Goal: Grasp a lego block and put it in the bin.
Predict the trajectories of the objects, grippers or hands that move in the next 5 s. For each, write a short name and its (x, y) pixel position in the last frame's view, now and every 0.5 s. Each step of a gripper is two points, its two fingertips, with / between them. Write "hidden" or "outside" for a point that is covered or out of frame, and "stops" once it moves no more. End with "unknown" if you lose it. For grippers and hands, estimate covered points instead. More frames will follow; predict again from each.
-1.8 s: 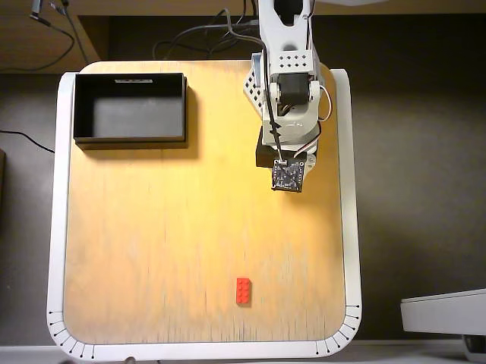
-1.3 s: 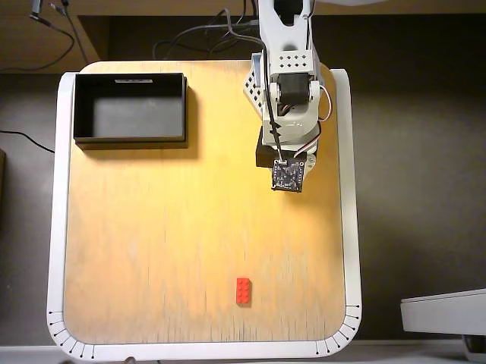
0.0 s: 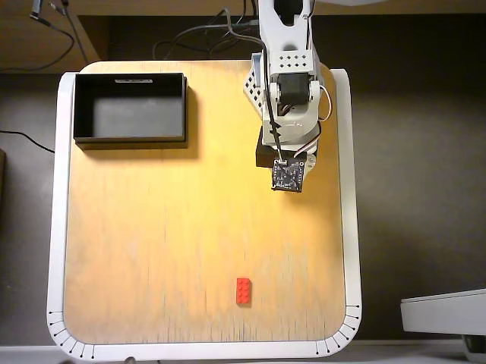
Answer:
gripper: (323, 253)/(323, 253) (314, 254)/(314, 254) (294, 278)/(294, 278) (273, 329)/(272, 328) (259, 361)/(256, 350) outside/(245, 362) outside outside outside outside outside

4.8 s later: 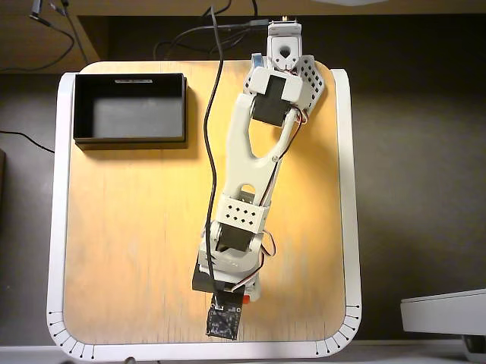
red lego brick: (243, 291) (241, 291) hidden hidden hidden hidden (119, 110) (123, 94) (124, 102) (125, 109) (125, 109)
gripper: outside outside outside outside outside/(144, 362) (19, 228)/(23, 226) outside (2, 107)/(8, 108) (16, 115)/(22, 116) (14, 114)/(28, 115) (9, 108)/(24, 109)

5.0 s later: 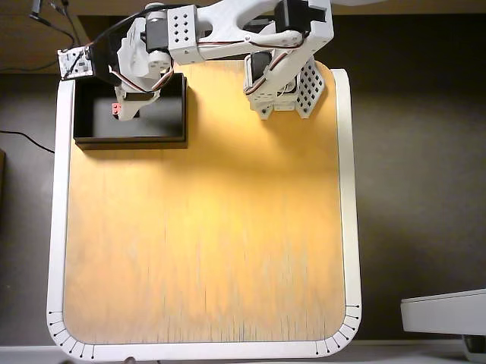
gripper: (9, 108)/(24, 109) (21, 134)/(31, 133) (113, 202)/(108, 205) (262, 232)/(247, 244) (326, 233)/(316, 242) (333, 243)/(333, 243) (334, 251)/(334, 251) stops

